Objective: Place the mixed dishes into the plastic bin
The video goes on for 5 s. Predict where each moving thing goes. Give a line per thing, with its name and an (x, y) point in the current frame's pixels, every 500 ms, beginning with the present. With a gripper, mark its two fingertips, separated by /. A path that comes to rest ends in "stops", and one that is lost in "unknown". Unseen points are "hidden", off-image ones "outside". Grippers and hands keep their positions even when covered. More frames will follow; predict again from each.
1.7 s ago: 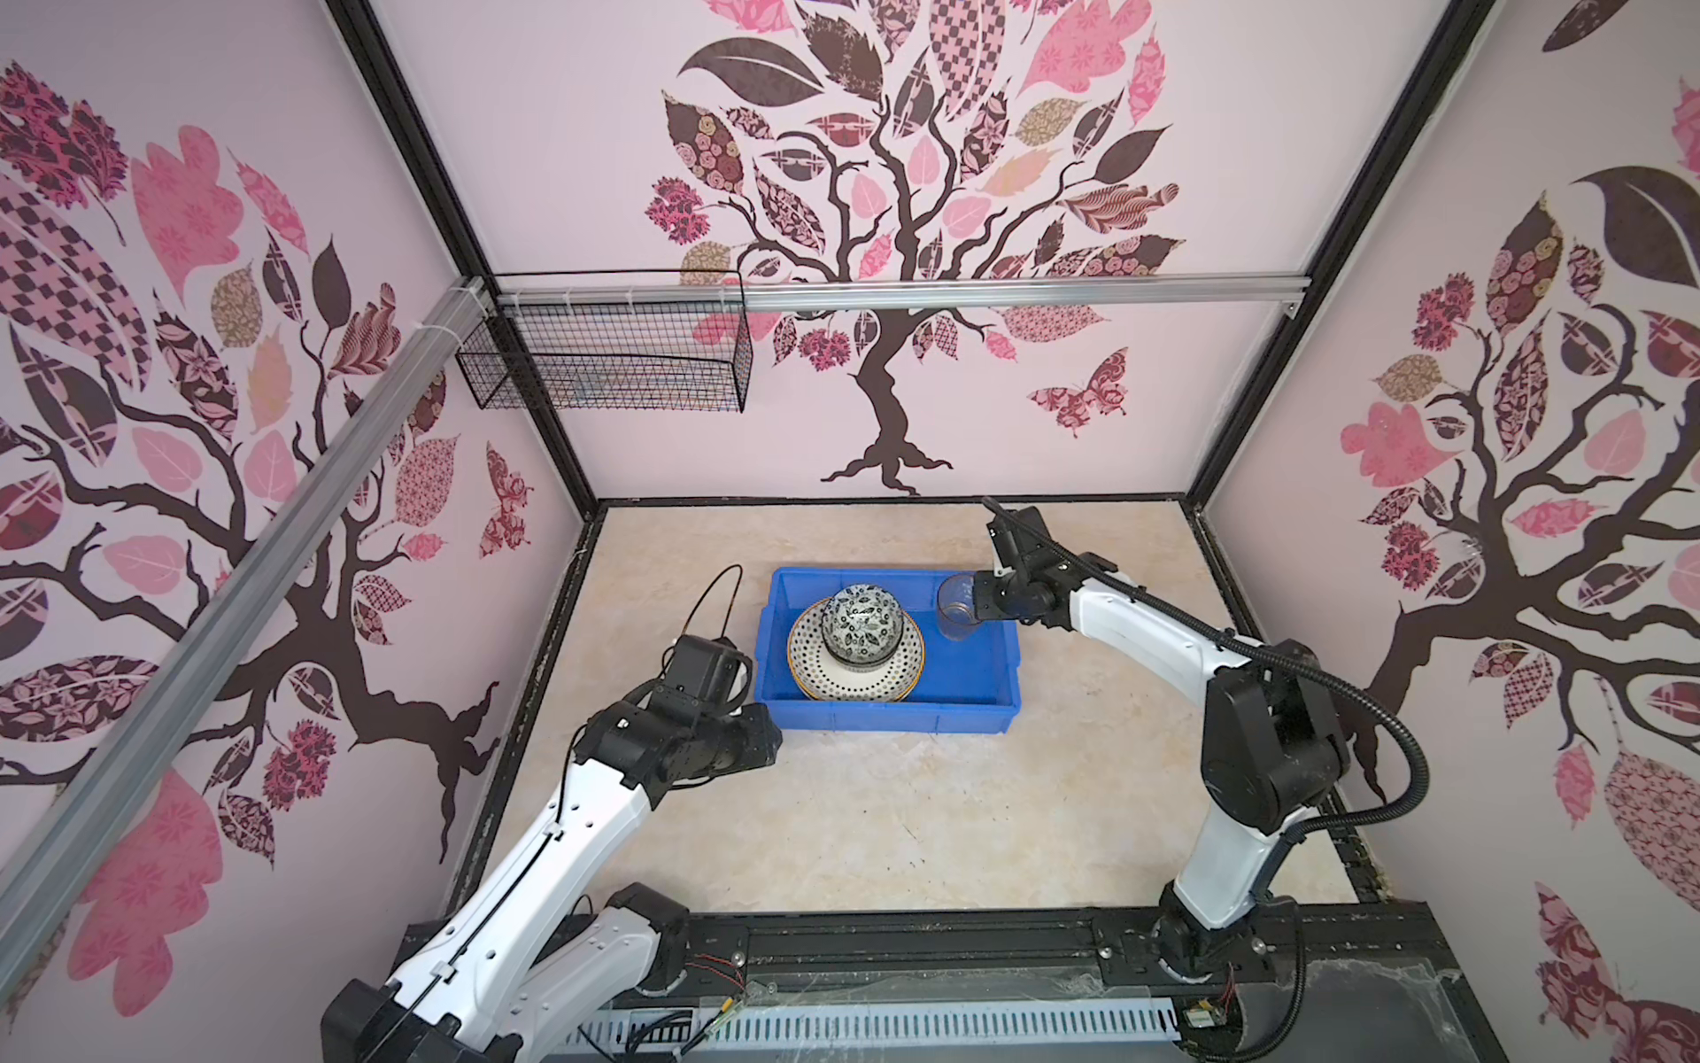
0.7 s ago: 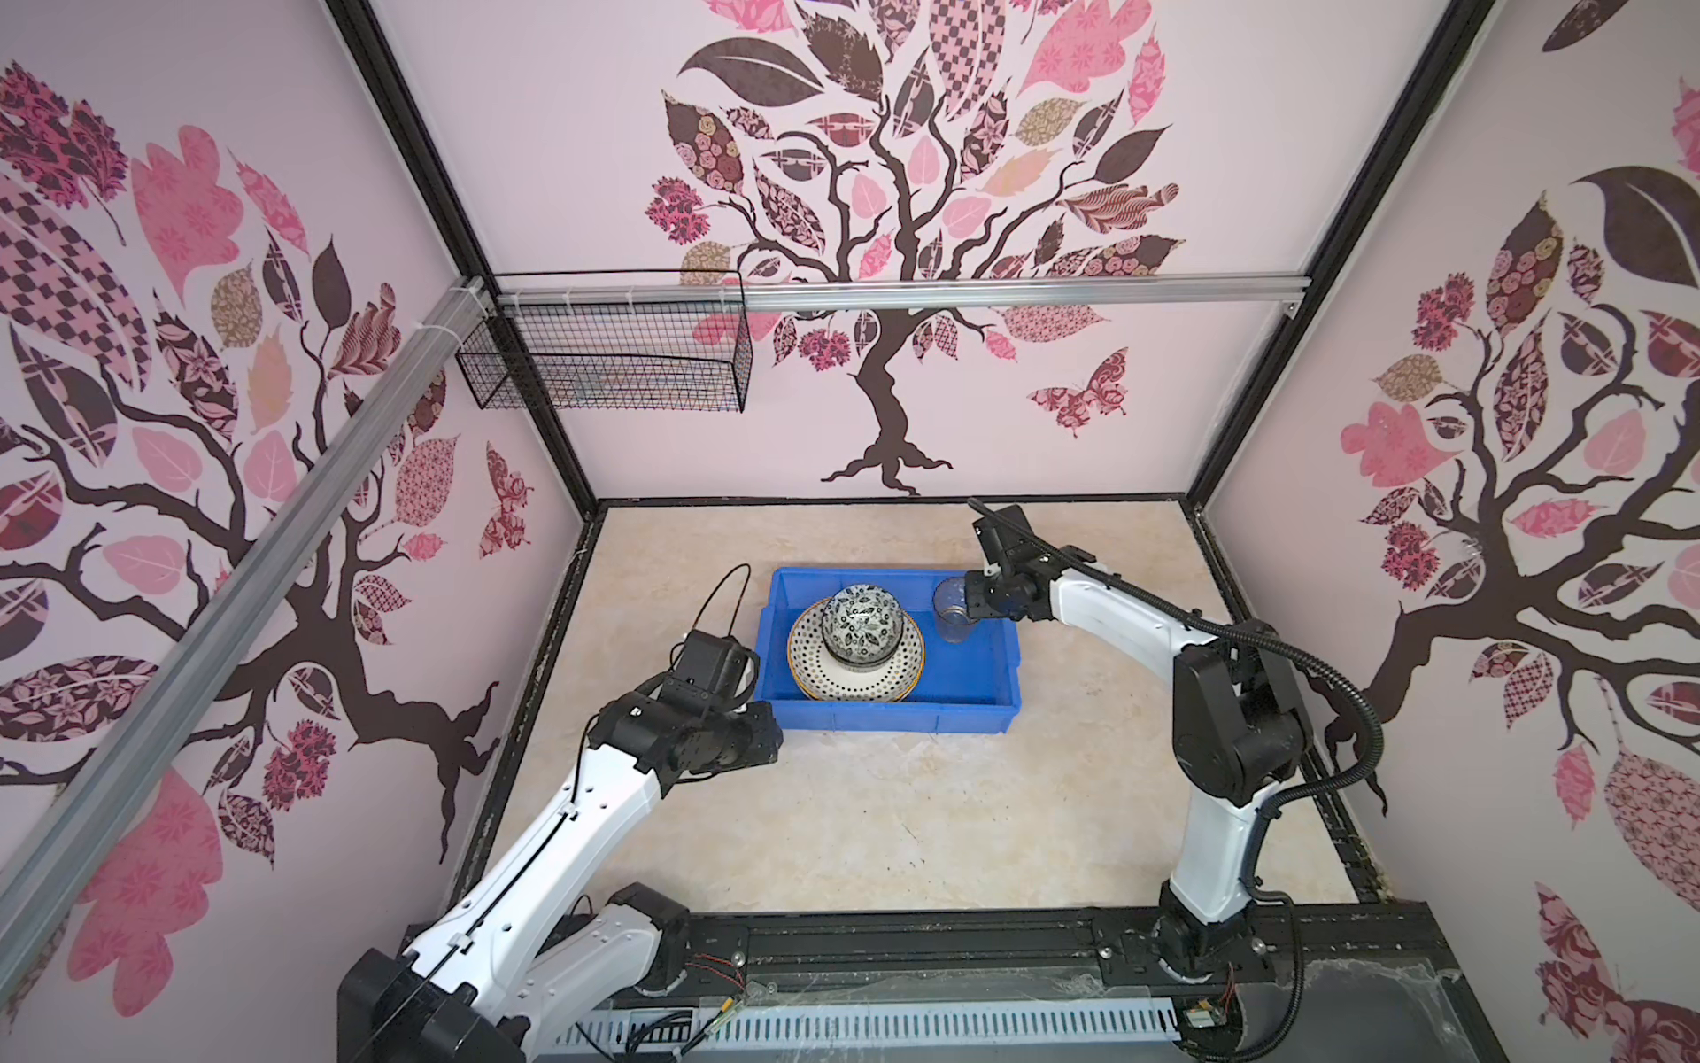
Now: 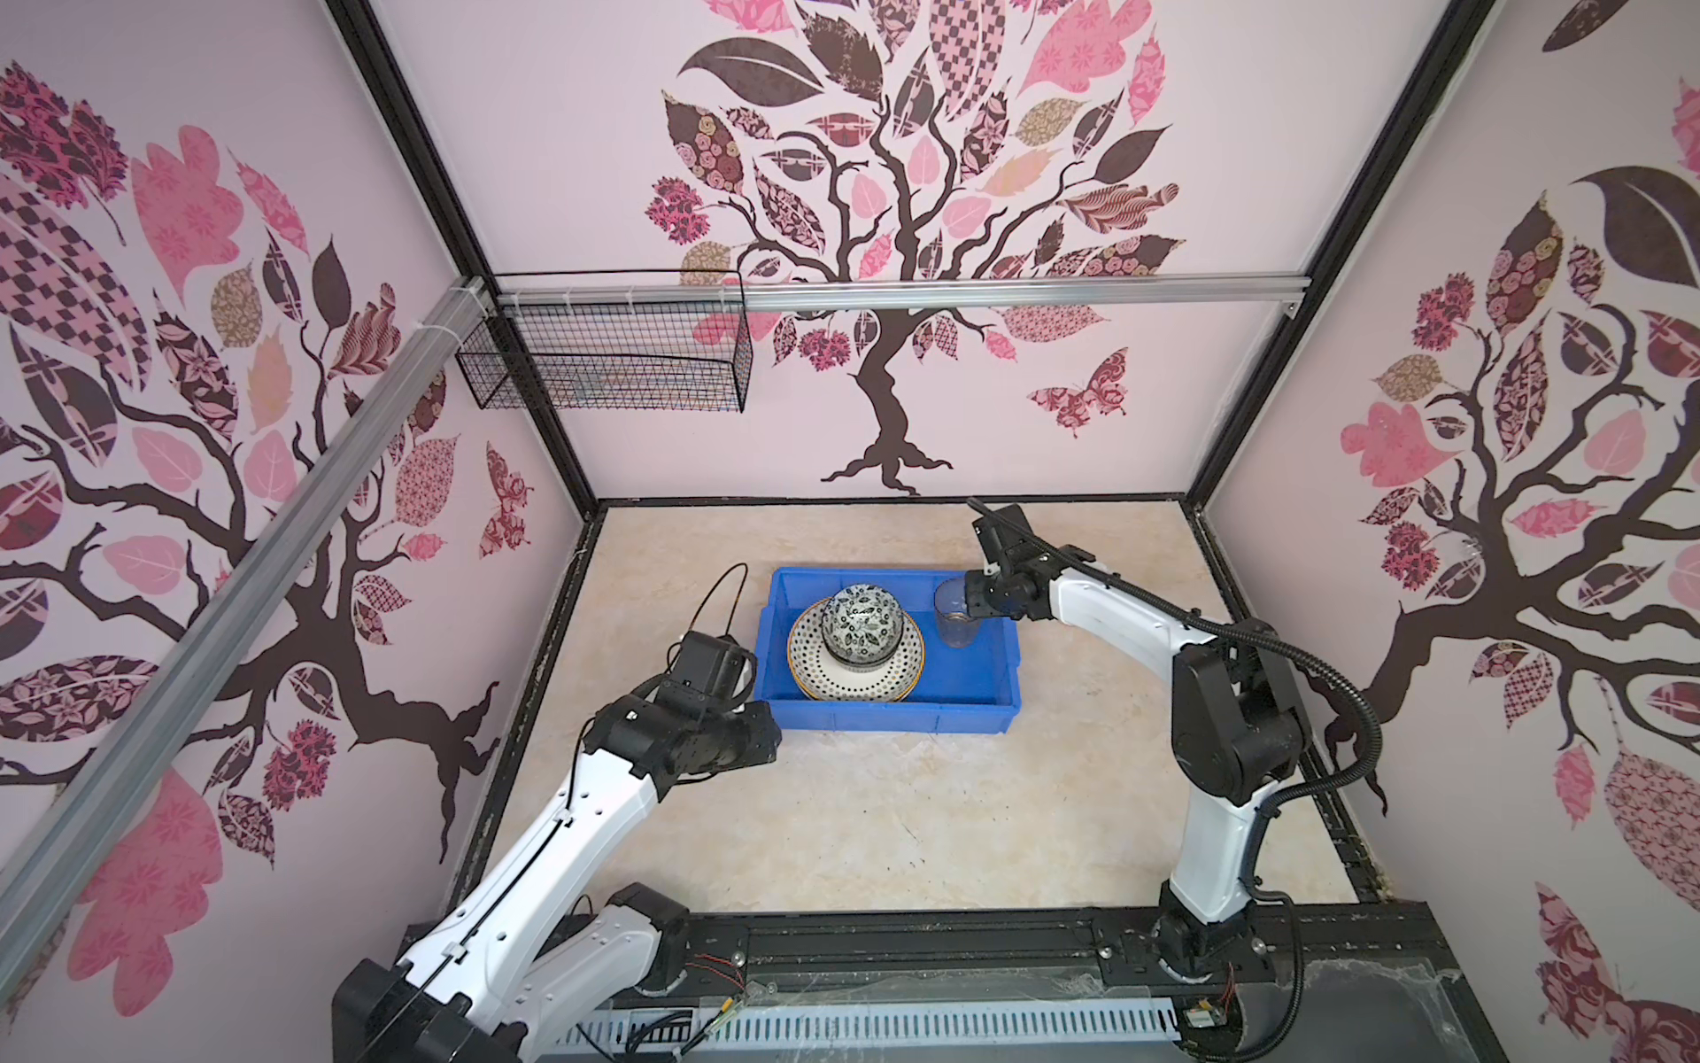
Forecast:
right gripper: (964, 601)/(975, 611) (977, 594)/(985, 608) (989, 588)/(996, 604) (1001, 582)/(1007, 601) (1035, 579)/(1035, 598) (1068, 577)/(1062, 595) (1094, 577)/(1092, 595) (1089, 582)/(1092, 601) (1084, 587)/(1092, 603) stops

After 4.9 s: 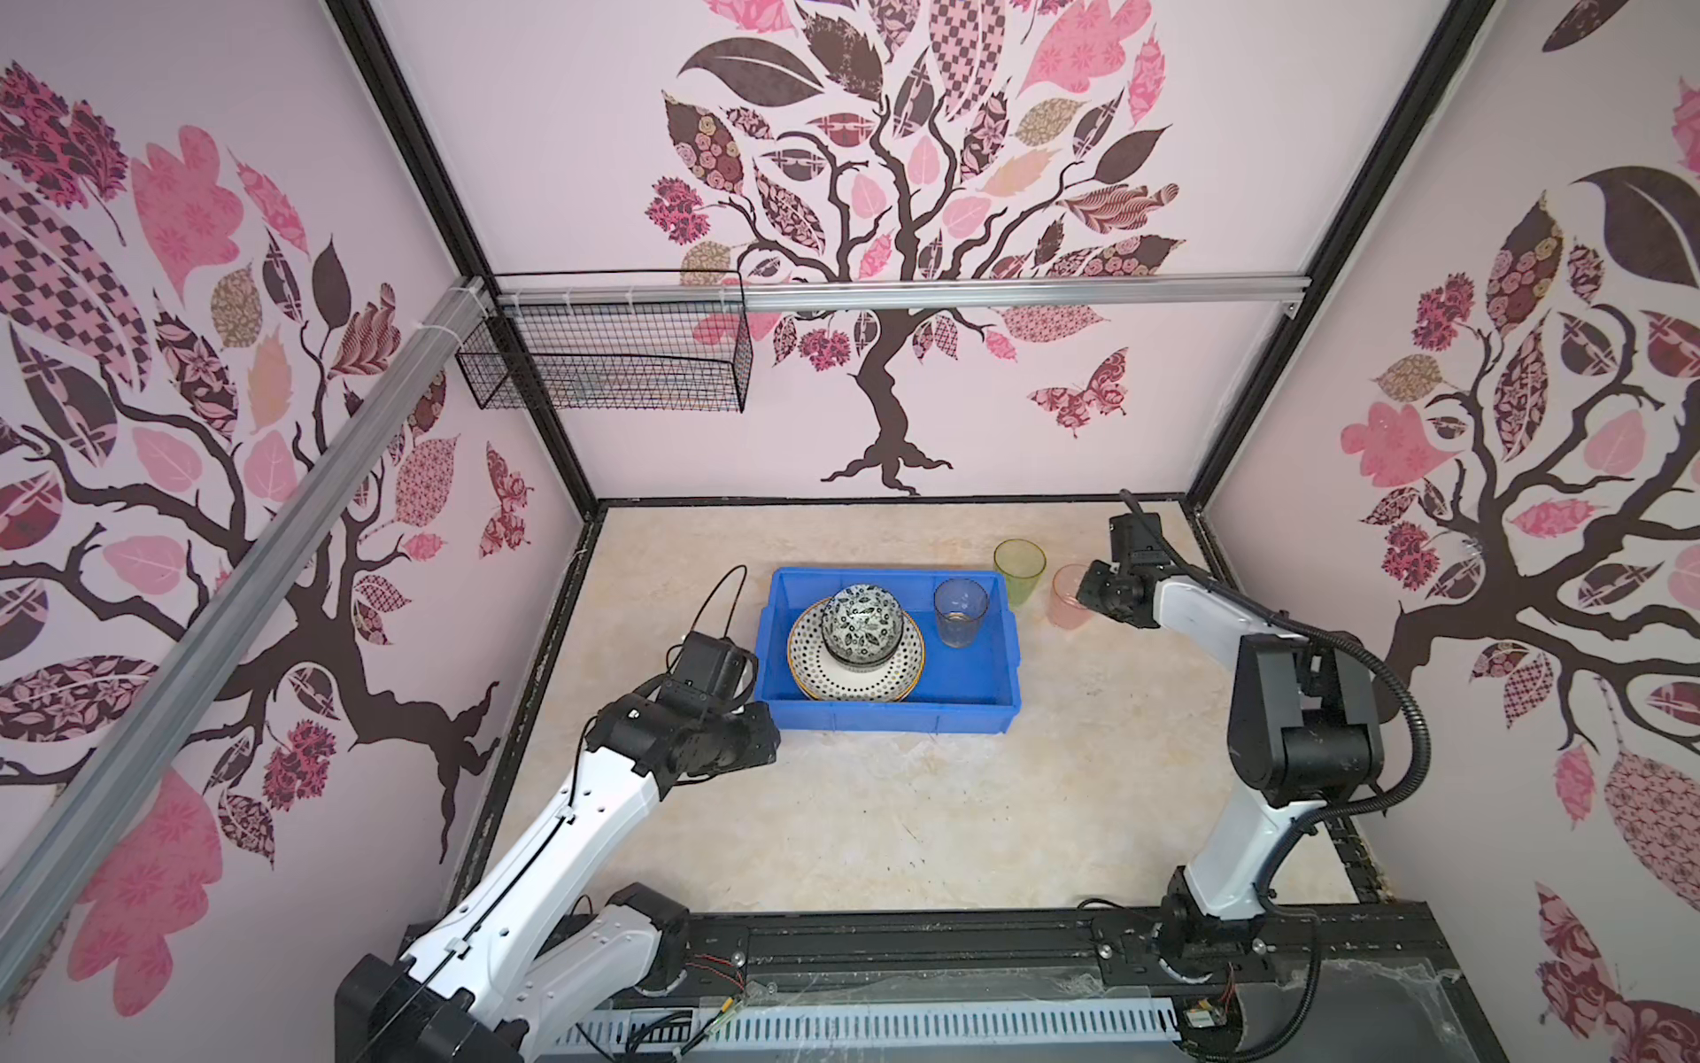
translucent pink cup: (1073, 593) (1071, 591) (1076, 583) (1074, 571) (1058, 565) (1030, 561) (998, 566) (975, 582) (967, 591) stops
right gripper: (1078, 590)/(1086, 603) (1078, 593)/(1085, 603) (1083, 588)/(1088, 596) (1081, 578)/(1086, 586) (1069, 571)/(1074, 579) (1048, 563)/(1051, 571) (1018, 564)/(1022, 572) (993, 575)/(999, 583) (984, 581)/(991, 589) stops

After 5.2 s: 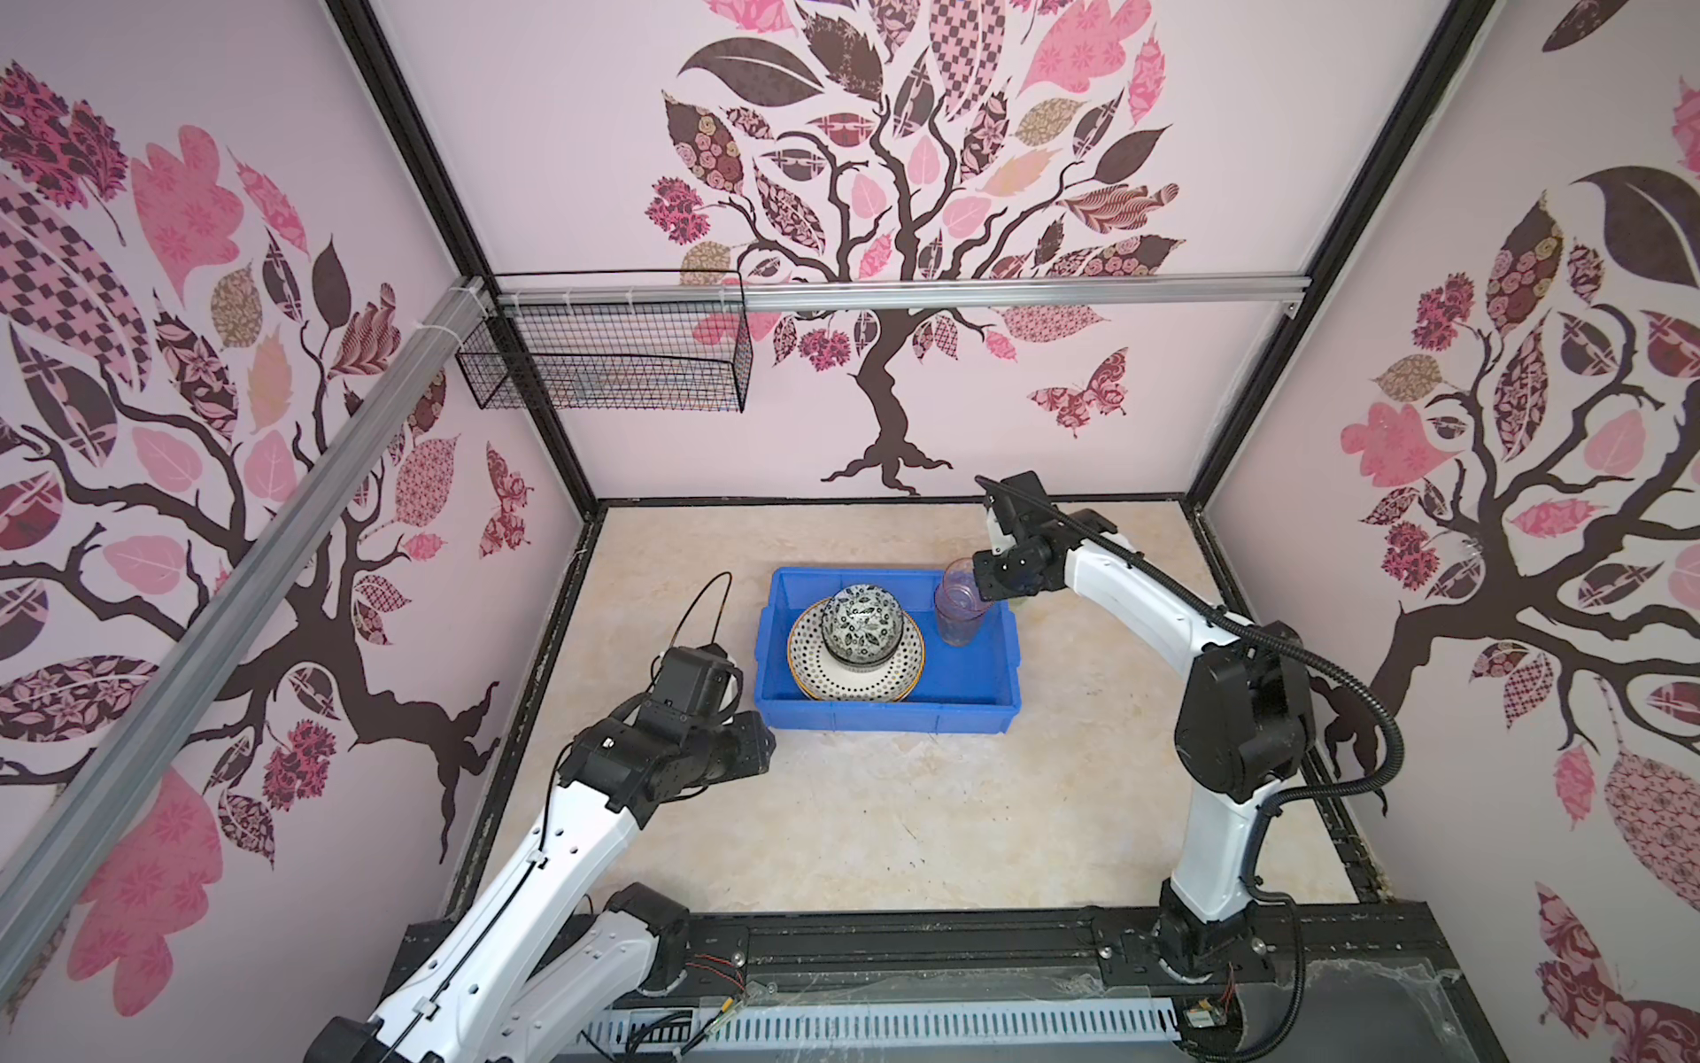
right gripper: (975, 582)/(983, 590) (972, 585)/(980, 593) (972, 585)/(983, 593) (970, 574)/(980, 590) (977, 561)/(988, 579) (1004, 556)/(1012, 575) (1024, 553)/(1030, 574) (1041, 551)/(1044, 571) (1038, 553)/(1046, 571) stops

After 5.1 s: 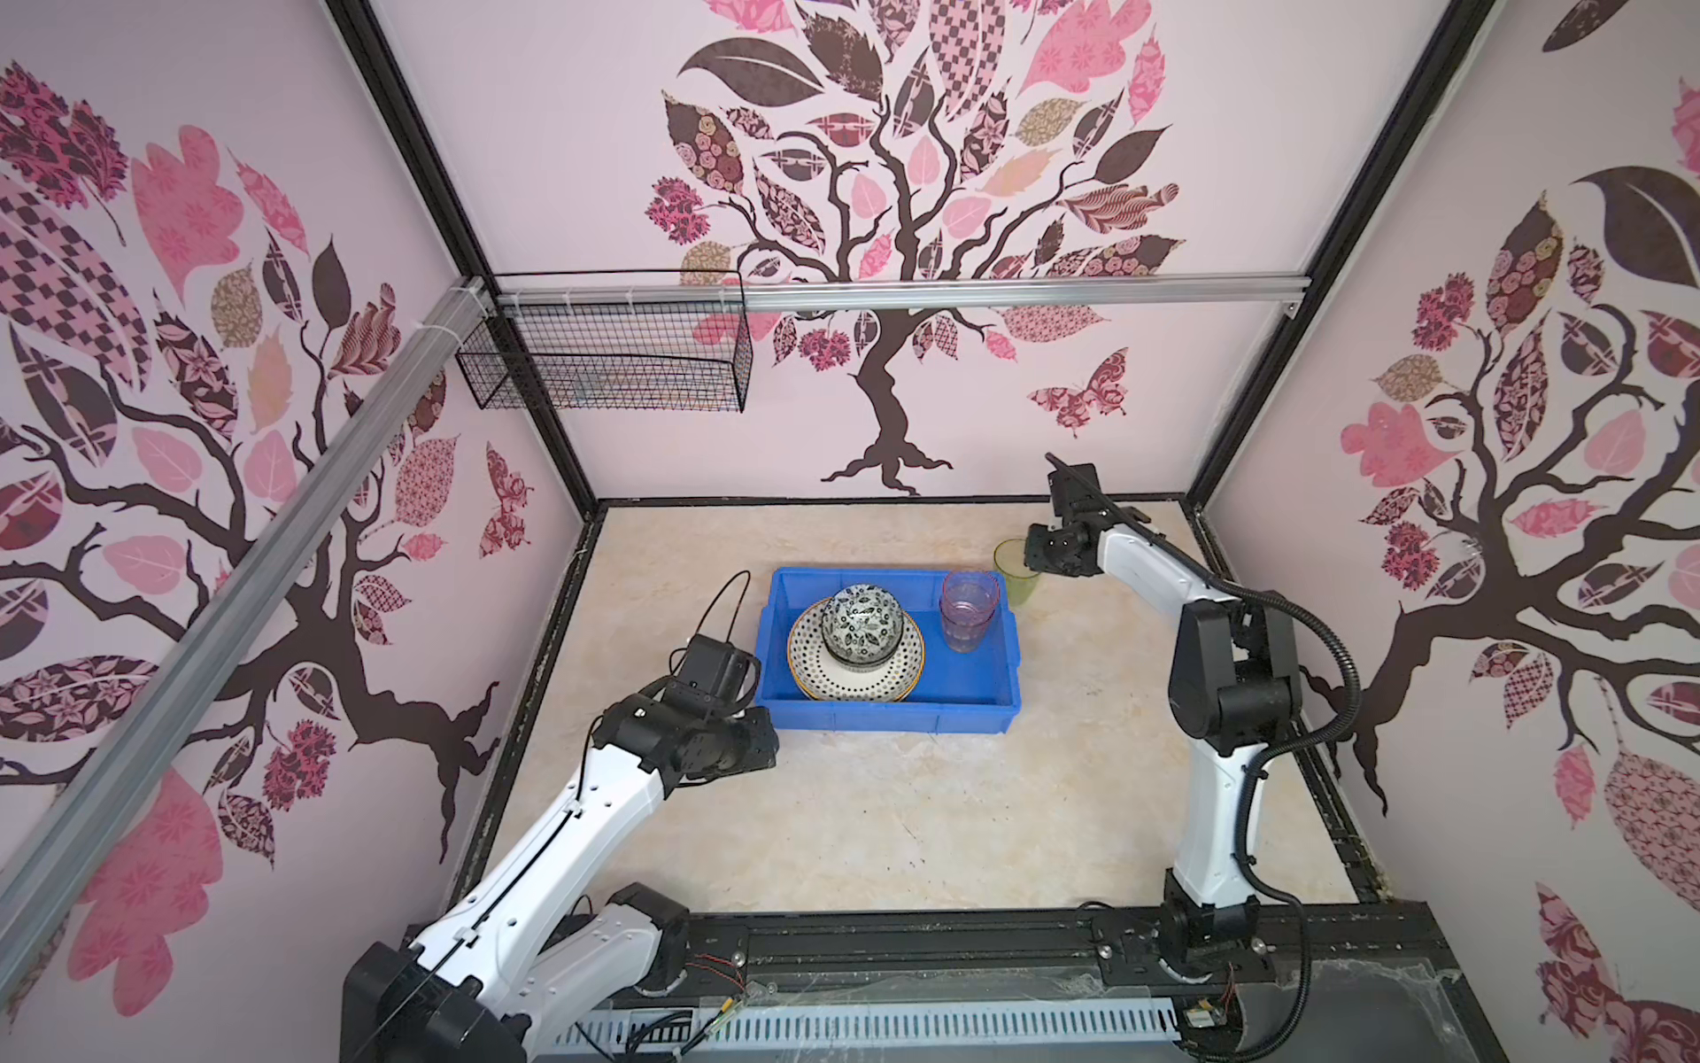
translucent green cup: (1017, 569) (1020, 569) (1024, 570) (1031, 570) (1038, 544) (1020, 545) (996, 558) (983, 569) (985, 570) (981, 577) (978, 583)
right gripper: (1025, 553)/(1036, 566) (1025, 557)/(1034, 568) (1027, 563)/(1035, 571) (1037, 567)/(1044, 575) (1050, 547)/(1055, 555) (1040, 547)/(1042, 555) (1020, 558)/(1022, 566) (1007, 566)/(1010, 574) (1008, 567)/(1011, 575) (1003, 573)/(1008, 581) (997, 578)/(1005, 586)

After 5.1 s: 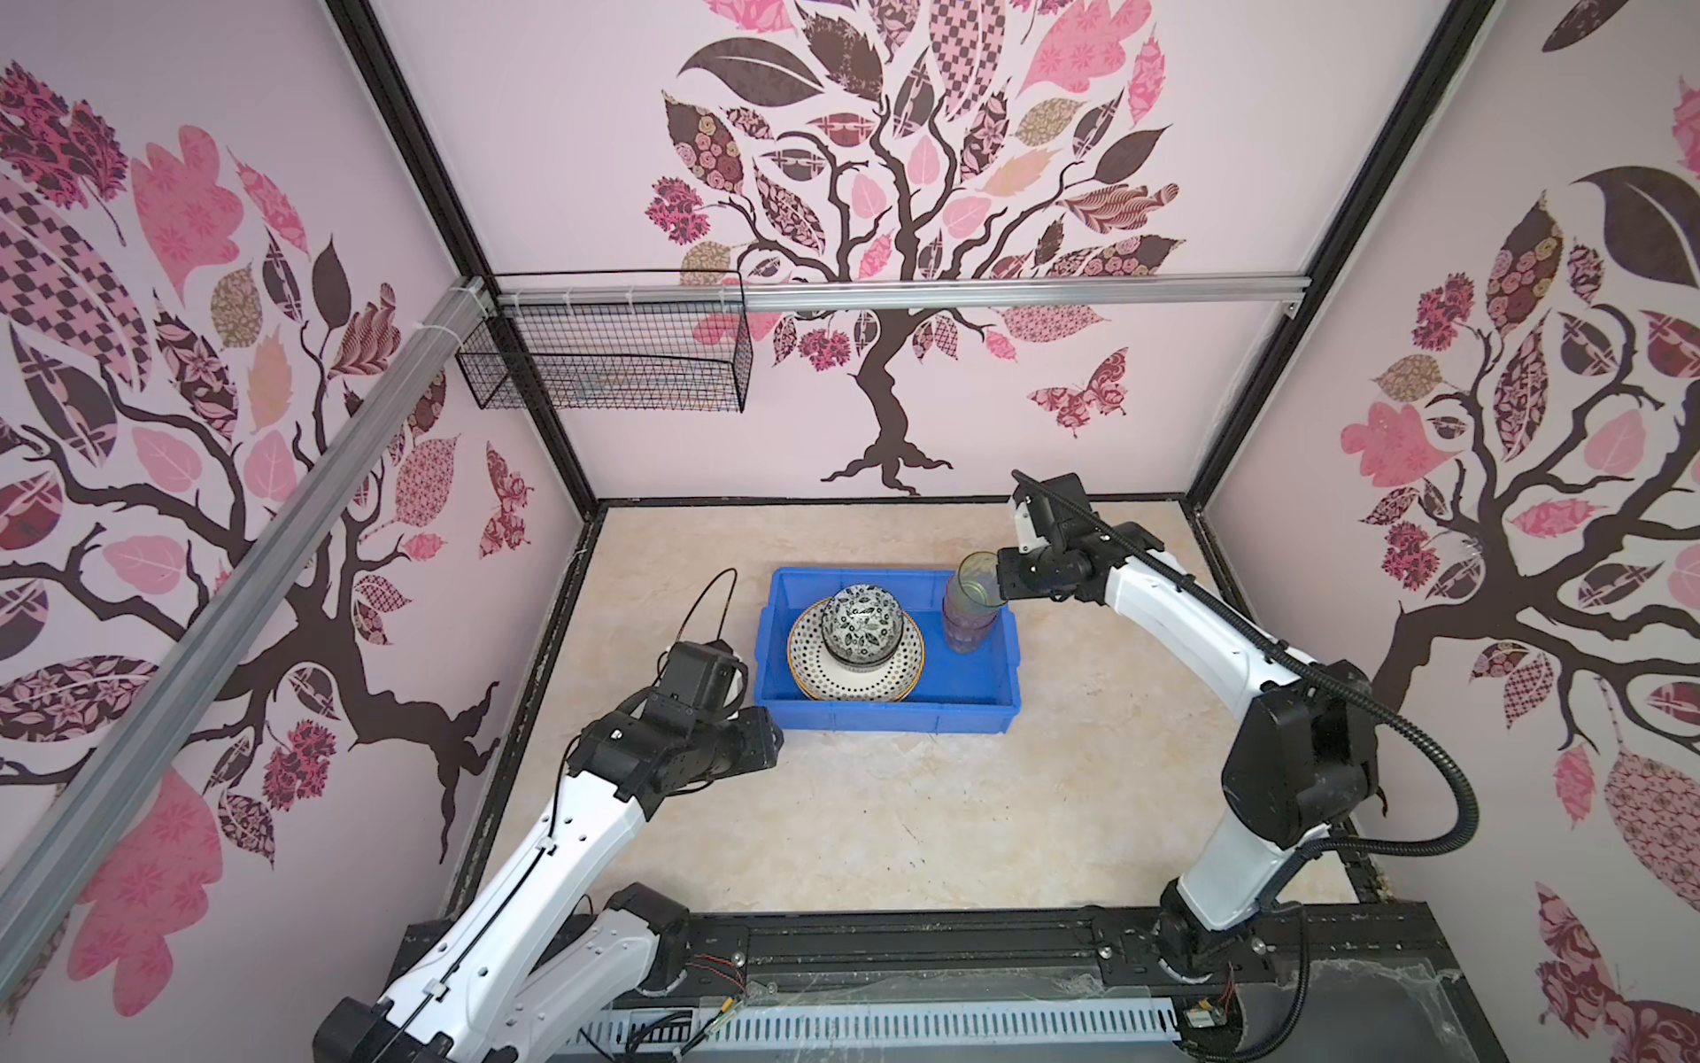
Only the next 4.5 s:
left gripper: (768, 725)/(778, 752) (768, 725)/(778, 752) (768, 725)/(778, 752) (768, 703)/(778, 741) (723, 669)/(740, 706) (668, 631)/(693, 665) (644, 614)/(671, 647) (667, 627)/(688, 664) (692, 633)/(707, 673) (712, 638)/(722, 680)
right gripper: (996, 579)/(1004, 587) (991, 582)/(999, 590) (985, 571)/(993, 590) (992, 560)/(1000, 588) (1025, 563)/(1027, 596) (1065, 570)/(1059, 607) (1091, 590)/(1079, 630) (1094, 630)/(1081, 670) stops

